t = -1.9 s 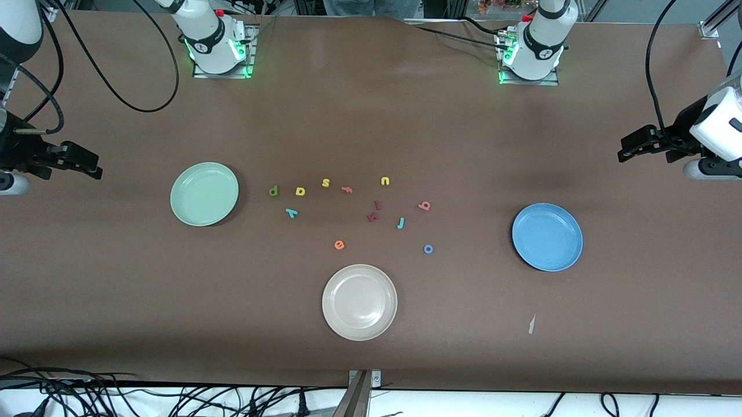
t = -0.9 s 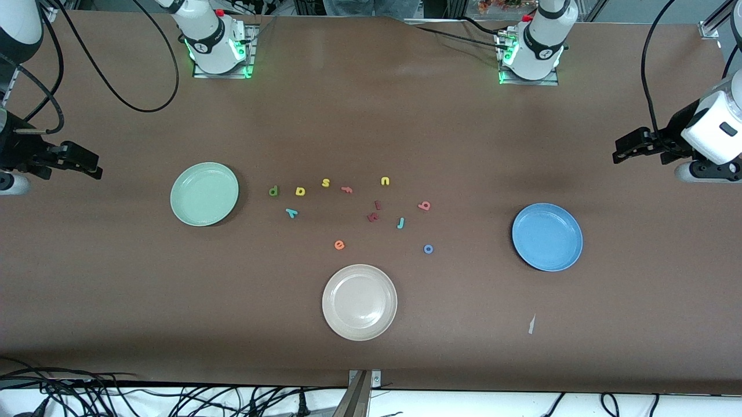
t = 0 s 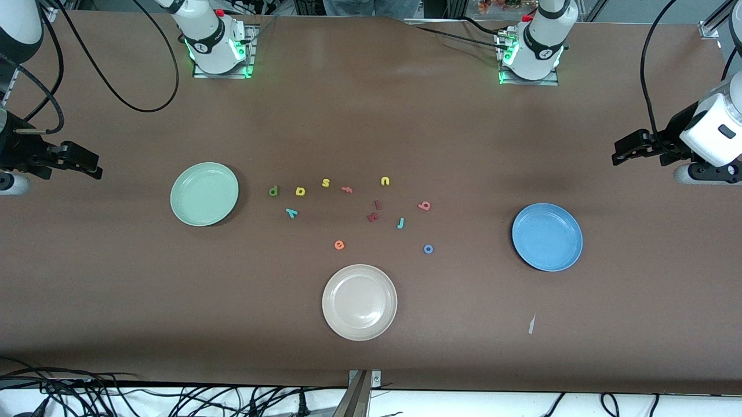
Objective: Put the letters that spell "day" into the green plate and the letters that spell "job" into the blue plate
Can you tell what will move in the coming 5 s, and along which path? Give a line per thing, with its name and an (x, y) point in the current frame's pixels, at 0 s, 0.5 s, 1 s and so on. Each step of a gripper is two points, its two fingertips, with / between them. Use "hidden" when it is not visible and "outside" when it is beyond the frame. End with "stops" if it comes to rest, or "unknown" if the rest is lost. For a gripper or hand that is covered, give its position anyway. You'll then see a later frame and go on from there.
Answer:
robot's left gripper: (615, 160)/(660, 161) (615, 160)/(660, 161) (581, 167)/(624, 171) (493, 202)/(529, 207) (435, 234)/(468, 238) (413, 244)/(442, 247) (416, 246)/(441, 249) (419, 247)/(438, 249) (424, 250)/(433, 251) (450, 254)/(458, 255) (506, 236)/(515, 237)
robot's right gripper: (52, 175)/(99, 175) (52, 175)/(99, 175) (52, 175)/(99, 175) (52, 175)/(99, 175) (52, 176)/(98, 176) (51, 176)/(97, 176) (50, 177)/(93, 179) (94, 190)/(135, 189) (165, 209)/(203, 209) (223, 209)/(257, 207) (247, 201)/(277, 197)

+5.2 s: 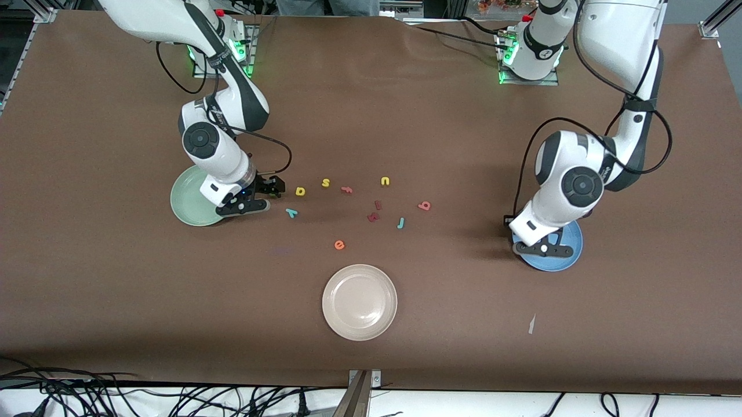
green letter d: (274, 191) hidden hidden hidden hidden hidden hidden hidden hidden hidden (202, 213)
robot's left gripper: (517, 230)/(526, 231) (536, 225)/(550, 227) (479, 214)/(506, 204) (427, 204)/(447, 184) (415, 211)/(432, 189) (415, 210)/(429, 193) (418, 205)/(422, 201) (420, 205)/(423, 201) (437, 209)/(442, 206) (500, 226)/(505, 225) (529, 227)/(535, 227)
robot's right gripper: (248, 199)/(278, 195) (250, 197)/(279, 192) (256, 198)/(282, 194) (261, 198)/(278, 195) (266, 197)/(279, 194) (269, 197)/(278, 195) (260, 197)/(269, 195) (206, 209)/(215, 206) (213, 208)/(234, 202) (266, 200)/(287, 199) (284, 195)/(303, 197)

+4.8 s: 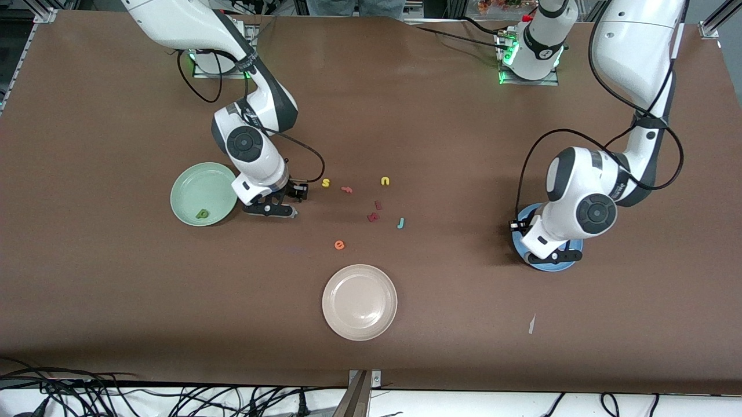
robot's left gripper: (519, 226)/(525, 226) (529, 231)/(544, 232) (491, 231)/(524, 236) (423, 226)/(453, 234) (392, 227)/(421, 234) (387, 216)/(411, 223) (395, 220)/(407, 223) (401, 223)/(405, 224) (471, 242)/(475, 244) (536, 246)/(540, 247) (537, 246)/(559, 252)
robot's right gripper: (280, 198)/(299, 199) (287, 193)/(306, 195) (293, 191)/(309, 192) (298, 191)/(306, 192) (279, 194)/(287, 193) (221, 194)/(230, 193) (217, 191)/(235, 189) (221, 199)/(251, 198) (260, 205)/(289, 210) (278, 205)/(304, 210) (280, 210)/(305, 214)

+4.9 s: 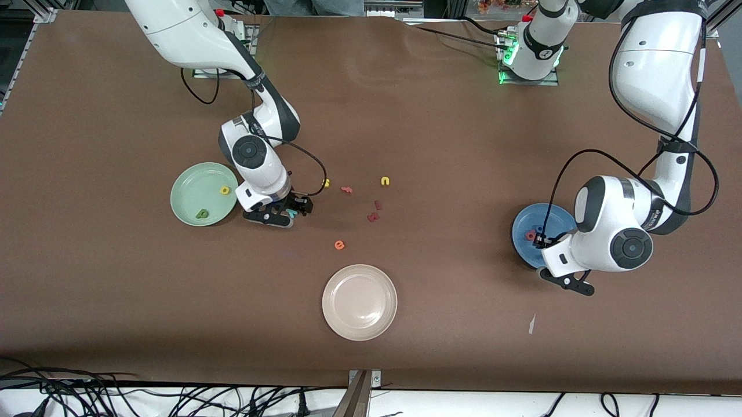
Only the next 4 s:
teal letter y: (291, 213) (291, 213) hidden hidden hidden (210, 193) stops
robot's left gripper: (540, 245)/(555, 250) (540, 244)/(577, 245) (577, 223)/(620, 223) (597, 210)/(644, 212) (603, 206)/(649, 207) (608, 199)/(654, 200) (608, 196)/(654, 197) stops
robot's right gripper: (279, 208)/(304, 213) (283, 212)/(303, 215) (288, 214)/(300, 215) (272, 215)/(284, 216) (212, 208)/(225, 207) (188, 190)/(213, 189) (148, 195)/(186, 196) (99, 183)/(142, 185) (69, 170)/(114, 172)

